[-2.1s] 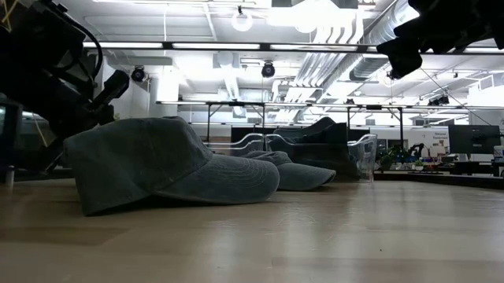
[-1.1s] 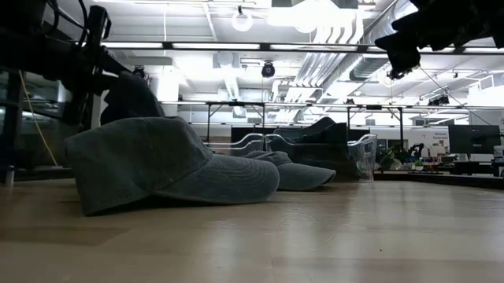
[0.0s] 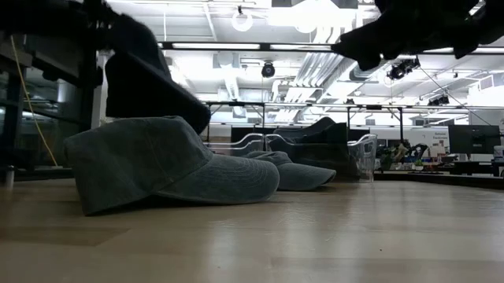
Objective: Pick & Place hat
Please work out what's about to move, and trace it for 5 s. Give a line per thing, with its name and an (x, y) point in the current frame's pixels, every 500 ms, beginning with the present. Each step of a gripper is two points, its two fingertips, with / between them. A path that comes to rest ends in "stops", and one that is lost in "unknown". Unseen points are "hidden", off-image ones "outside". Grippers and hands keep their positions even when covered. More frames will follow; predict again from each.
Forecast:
dark blue cap: (151, 82) (155, 59) (162, 52) (174, 39) (183, 29) (186, 31) (189, 36) (191, 41) (196, 45) (215, 60) (248, 66)
robot's left gripper: (152, 31)/(152, 31) (153, 2)/(153, 2) outside outside outside outside outside outside outside outside outside
robot's right gripper: (341, 39)/(332, 48) (307, 51)/(304, 44) (253, 56)/(252, 45) (220, 44)/(222, 32) (218, 42)/(220, 29) (223, 31)/(225, 24) (226, 34)/(226, 33) (229, 43)/(229, 43) (232, 47)/(232, 46) (246, 61)/(246, 61) (279, 63)/(279, 63)

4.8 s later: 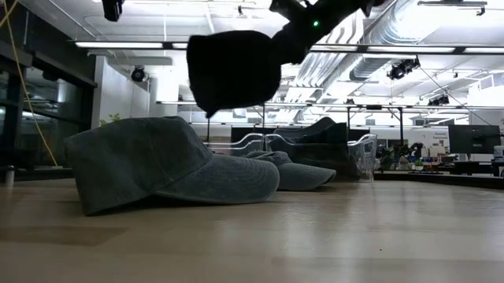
dark blue cap: (233, 72) (271, 58) (303, 55) (309, 88) (312, 96) (316, 95) (316, 88) (317, 64) (318, 51) (319, 44) (316, 42)
robot's left gripper: outside outside (160, 1)/outside (158, 10)/outside (170, 30)/(177, 3) (203, 41)/(212, 23) (241, 55)/(247, 54) (248, 62)/(249, 67) (269, 46)/(270, 49) (282, 26)/(285, 27) (293, 13)/(297, 11)
robot's right gripper: (264, 66)/(265, 66) (302, 42)/(302, 42) (331, 40)/(331, 40) (333, 70)/(333, 70) (336, 75)/(336, 75) (340, 75)/(340, 75) (341, 71)/(341, 71) (349, 42)/(349, 42) (349, 32)/(349, 32) (350, 25)/(350, 26) (348, 25)/(348, 26)

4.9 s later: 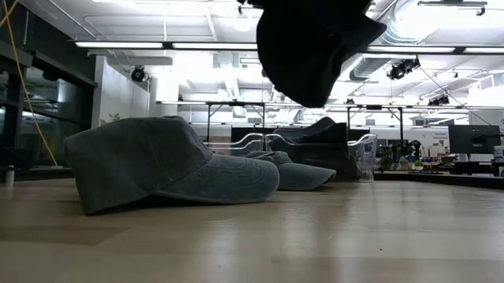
dark blue cap: (316, 42) (316, 43) (315, 44) (314, 44) (313, 42) (309, 44) (297, 50) (298, 42) (299, 32) (304, 30) (312, 31)
robot's left gripper: (292, 11)/(295, 9) (289, 20)/(292, 20) (283, 26)/(284, 32) (287, 19)/(289, 24) (288, 18)/(289, 19) (287, 19)/(288, 19) (277, 22)/(278, 22) (276, 25)/(277, 24) (276, 13)/(277, 13) (282, 17)/(283, 17) (286, 18)/(287, 17)
robot's right gripper: (348, 25)/(348, 26) (348, 25)/(348, 26) (347, 25)/(347, 26) (347, 25)/(346, 26) (346, 25)/(346, 26) (346, 23)/(343, 29) outside/(341, 3) (347, 3)/(349, 12) (343, 9)/(345, 21) (327, 6)/(329, 18) (327, 12)/(327, 17)

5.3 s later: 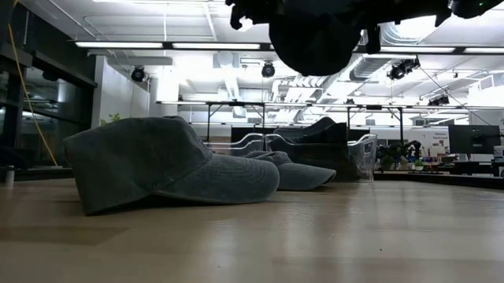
dark blue cap: (314, 32) (316, 35) (326, 60) (324, 79) (317, 100) (308, 121) (312, 130) (317, 136) (317, 140) stops
robot's left gripper: (285, 19)/(288, 17) (280, 24)/(293, 18) (261, 29)/(278, 24) (223, 63)/(237, 56) (225, 54)/(233, 37) (225, 43)/(228, 22) (226, 39)/(227, 17) stops
robot's right gripper: (328, 14)/(328, 15) (329, 19)/(329, 20) (334, 43)/(334, 43) (331, 63)/(331, 63) (316, 83)/(316, 83) (314, 105)/(315, 105) (320, 118)/(320, 118) (318, 126)/(319, 126) (317, 142)/(317, 142) (318, 140)/(322, 142) (322, 121)/(329, 126)

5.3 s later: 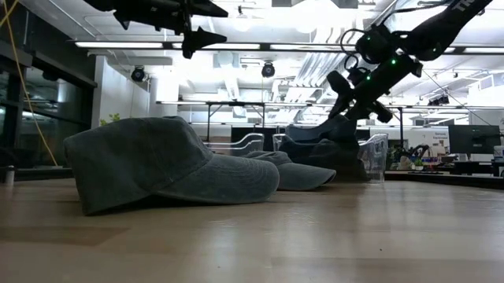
gray cap: (282, 171) (282, 171) (282, 171) (282, 171) (282, 171) (282, 171) (282, 171) (282, 171) (275, 171) (267, 169) (256, 165)
robot's left gripper: (226, 38)/(227, 15) (226, 40)/(226, 17) (221, 59)/(223, 38) (226, 80)/(234, 58) (228, 98)/(240, 78) (228, 101)/(236, 85) (233, 116)/(238, 105) (237, 131)/(242, 122) stops
robot's right gripper: (328, 117)/(336, 122) (330, 87)/(335, 93) (326, 67)/(330, 75) (362, 96)/(360, 102) (359, 125)/(363, 132) (336, 128)/(353, 142) (320, 147)/(345, 165) (310, 160)/(334, 178) (304, 160)/(326, 177) (298, 156)/(315, 170) (298, 155)/(303, 160)

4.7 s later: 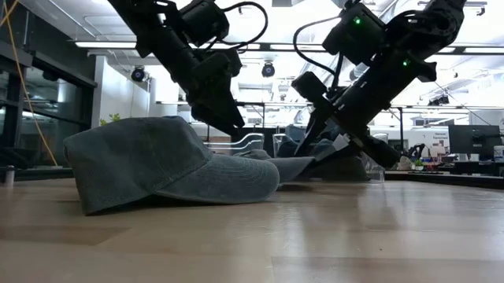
gray cap: (265, 168) (250, 164) (250, 137) (253, 58) (269, 32) (272, 21) (274, 18) (275, 16) (279, 14) (291, 31) (298, 41)
robot's left gripper: (237, 132)/(243, 122) (236, 132)/(244, 121) (240, 80)/(247, 69) (250, 21)/(256, 12) outside/(267, 10) (271, 7)/(274, 26) outside/(273, 20) outside/(274, 19) outside/(273, 6) outside outside
robot's right gripper: (298, 155)/(311, 167) (294, 151)/(295, 152) (290, 103)/(290, 103) (307, 31)/(307, 31) (312, 5)/(312, 5) outside outside outside outside outside outside

